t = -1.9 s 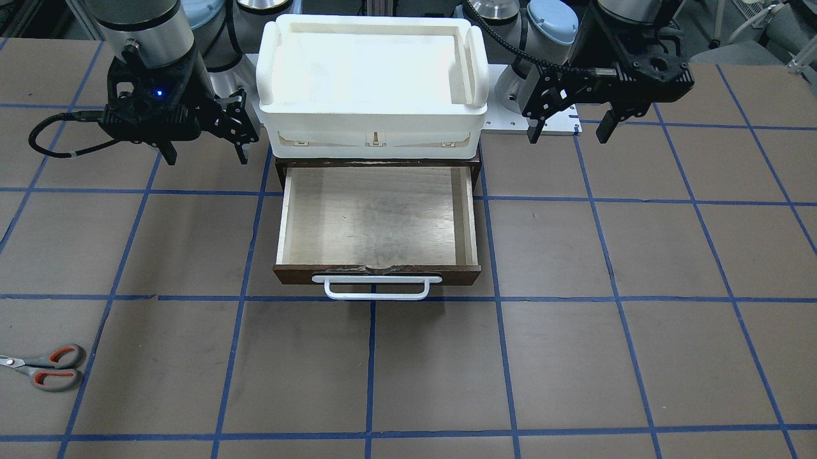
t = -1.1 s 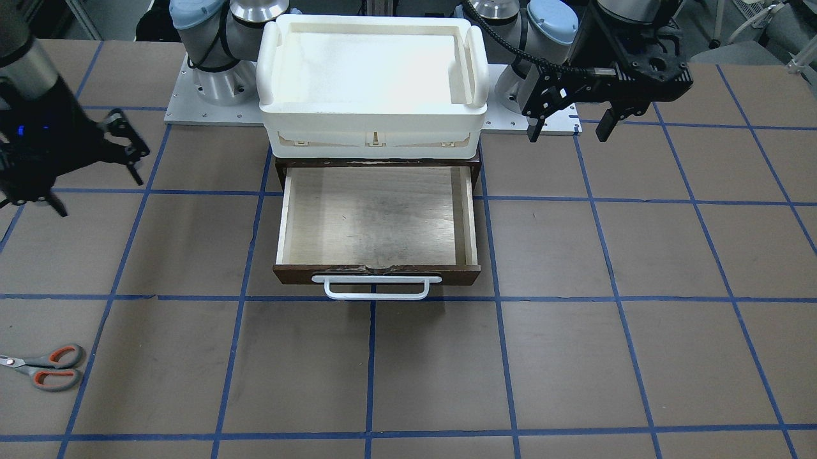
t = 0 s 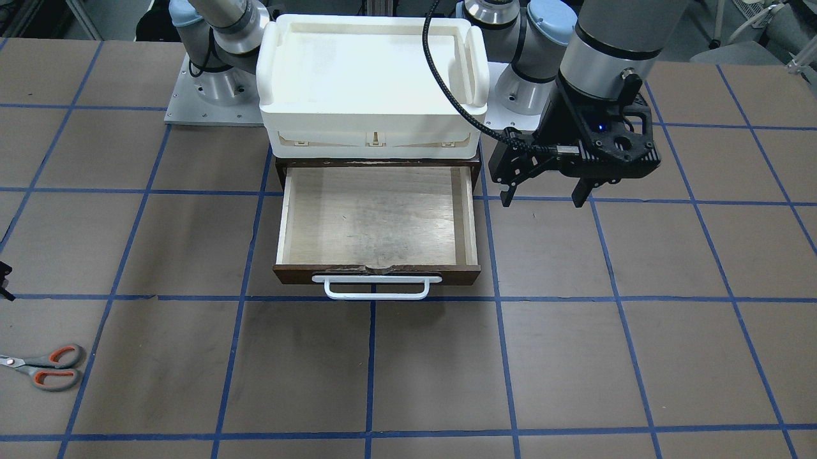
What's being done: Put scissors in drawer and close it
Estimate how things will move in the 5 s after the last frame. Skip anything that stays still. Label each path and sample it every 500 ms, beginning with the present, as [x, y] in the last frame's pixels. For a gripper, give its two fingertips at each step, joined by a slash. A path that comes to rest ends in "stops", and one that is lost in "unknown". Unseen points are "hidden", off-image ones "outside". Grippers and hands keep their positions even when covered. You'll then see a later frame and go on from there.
orange and grey scissors: [28, 366] [28, 366] [28, 366] [28, 366] [28, 366] [25, 360] [14, 341] [17, 319] [142, 271] [253, 229] [301, 222]
robot's left gripper: [574, 197]/[509, 199] [575, 188]/[509, 189] [574, 166]/[509, 167] [575, 160]/[510, 161] stops
robot's right gripper: [53, 284]/[11, 330] [70, 301]/[38, 346] [85, 307]/[60, 350] [80, 316]/[57, 358] [80, 320]/[62, 357] [74, 324]/[65, 344] [59, 323]/[53, 336] [43, 296]/[35, 311] [132, 250]/[123, 265] [263, 216]/[260, 231] [342, 188]/[343, 202]

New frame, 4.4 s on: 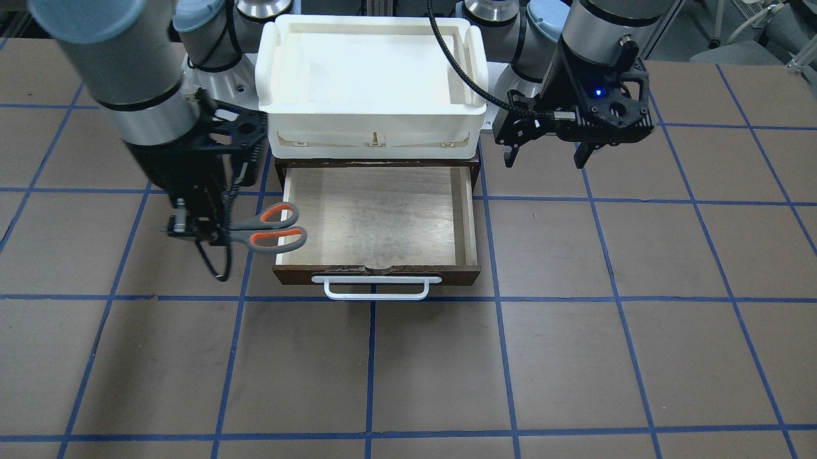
orange and grey scissors: [245, 231] [293, 223] [340, 215] [377, 212] [378, 222] [380, 232] stops
robot's right gripper: [240, 222]/[237, 237] [334, 192]/[334, 206] [362, 184]/[364, 197] [376, 195]/[378, 207] [379, 202]/[382, 214] [381, 205]/[383, 218] [388, 184]/[387, 225] [362, 179]/[333, 222] [298, 207]/[243, 234] [223, 199]/[161, 212] [212, 194]/[151, 197]

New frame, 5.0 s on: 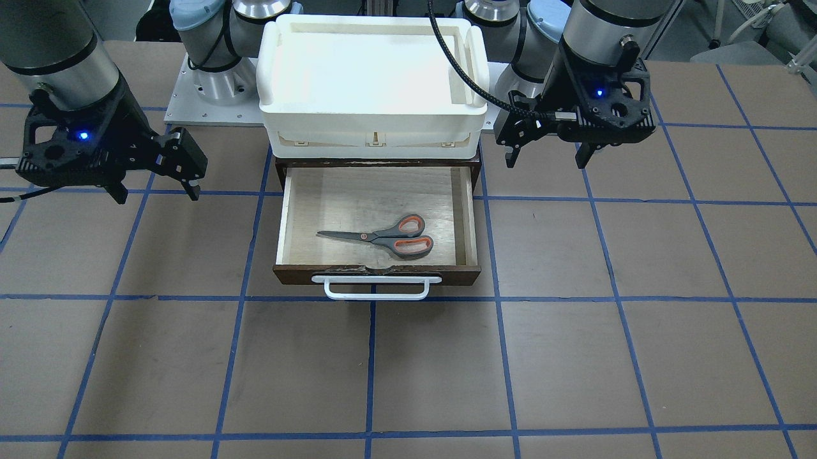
orange and grey scissors: [380, 237] [380, 237] [380, 237] [380, 237] [380, 237] [380, 237] [380, 237] [380, 237] [380, 230] [380, 209] hidden
wooden drawer with white handle: [377, 227] [377, 227] [377, 227] [377, 227] [377, 227] [377, 227] [377, 227] [377, 227] [377, 221] [377, 200] [377, 190]
robot's left gripper: [579, 157]/[514, 159] [578, 158]/[513, 160] [577, 159]/[513, 161] [574, 163]/[510, 165] [546, 216]/[485, 218] [498, 284]/[439, 285] [459, 299]/[405, 299] [442, 299]/[391, 299] [435, 285]/[385, 285] [433, 247]/[384, 246] [438, 200]/[390, 199]
robot's right gripper: [211, 194]/[151, 198] [213, 190]/[153, 193] [218, 182]/[157, 185] [242, 176]/[182, 179] [245, 175]/[185, 179] stops

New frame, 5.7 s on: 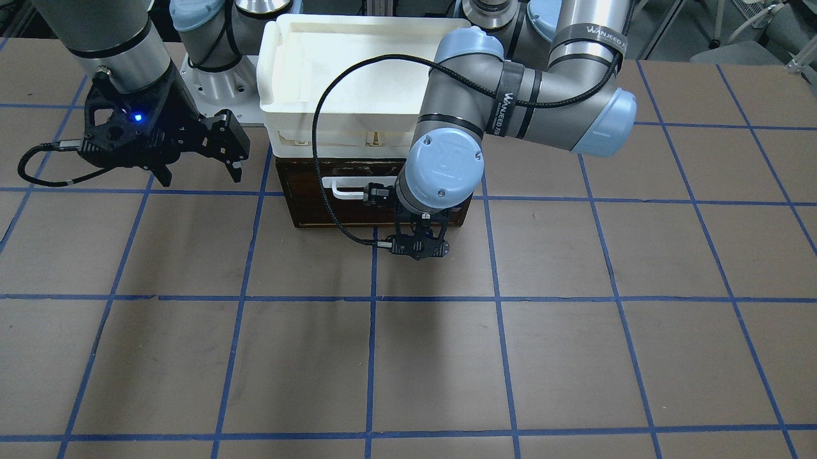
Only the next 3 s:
robot's left gripper: [442, 189]/[393, 187] [466, 179]/[407, 175] [524, 110]/[459, 109] [549, 116]/[484, 118] [559, 129]/[493, 131] stops
robot's right gripper: [250, 175]/[191, 180] [250, 175]/[191, 179] [250, 175]/[191, 180] [250, 175]/[191, 179] [249, 175]/[190, 179] [235, 166]/[174, 167] [231, 163]/[169, 163]

